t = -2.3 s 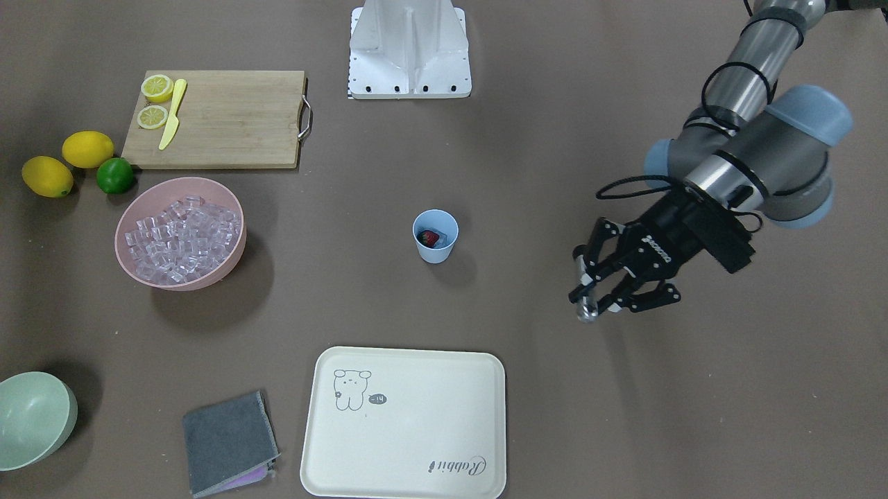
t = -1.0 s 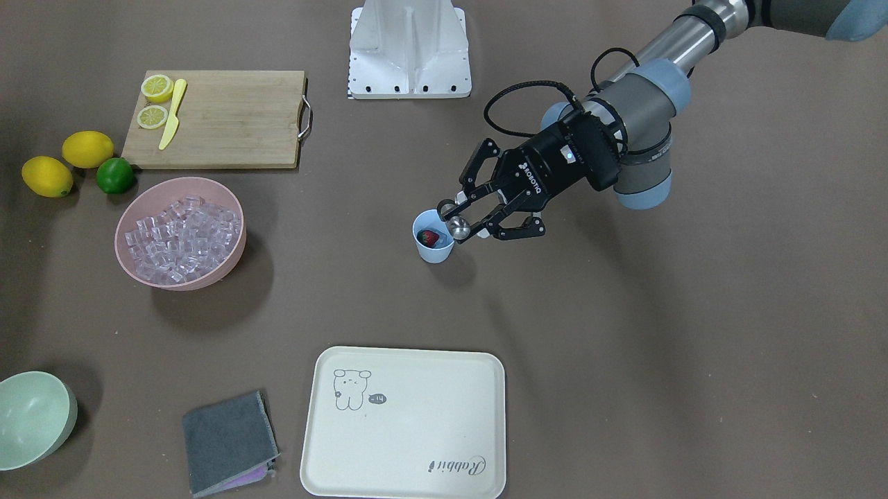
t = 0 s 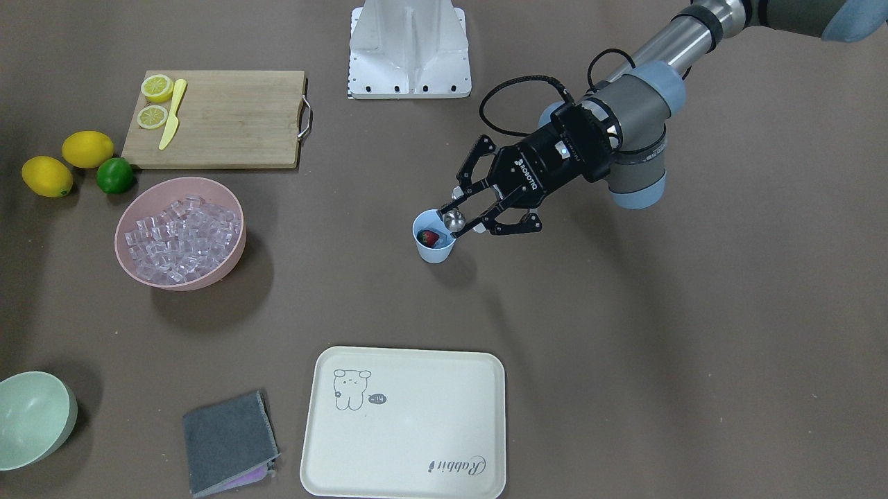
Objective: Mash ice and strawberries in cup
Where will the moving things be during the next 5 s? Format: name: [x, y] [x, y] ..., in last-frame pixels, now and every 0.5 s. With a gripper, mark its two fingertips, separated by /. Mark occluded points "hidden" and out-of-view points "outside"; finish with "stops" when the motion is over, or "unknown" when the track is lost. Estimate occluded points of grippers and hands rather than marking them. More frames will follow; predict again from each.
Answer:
steel muddler with black tip: [451, 219] [452, 220] [452, 222] [454, 219] [455, 217] [450, 214] [444, 211] [438, 208] [436, 211] stops
robot's left gripper: [449, 235]/[437, 216] [451, 236]/[440, 218] [451, 238]/[439, 219] [451, 230]/[439, 211] [452, 221]/[440, 204] [444, 199]/[434, 182] [437, 205]/[427, 188] [432, 208]/[422, 192] stops

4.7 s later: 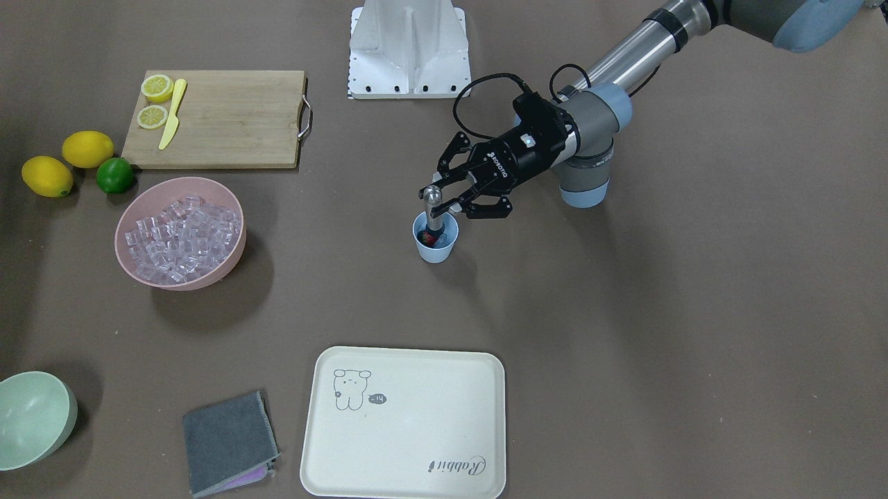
steel muddler with black tip: [433, 215] [433, 216] [434, 217] [449, 228] [464, 238] [513, 248] [587, 258] [674, 252] [768, 237] [817, 238] [838, 242]
robot's left gripper: [428, 213]/[418, 197] [427, 211]/[417, 195] [426, 217]/[417, 201] [427, 216]/[417, 200] [457, 237]/[445, 220] [496, 271]/[481, 256] [574, 298]/[558, 285] [703, 281]/[690, 273] [774, 273]/[761, 270] [822, 275]/[807, 273] [849, 279]/[834, 278]

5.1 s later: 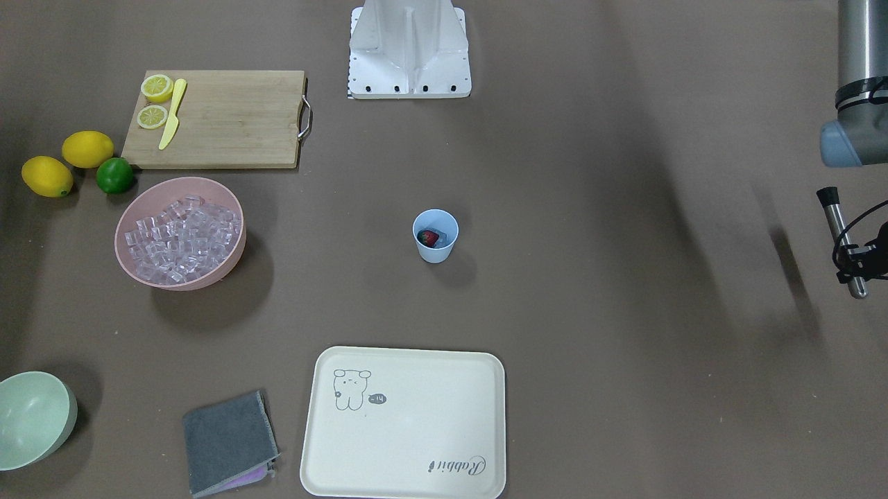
robot's left gripper: [854, 280]/[839, 280] [858, 280]/[842, 281] [866, 272]/[836, 273] [882, 276]/[832, 276] outside/[867, 303] outside outside outside outside stops

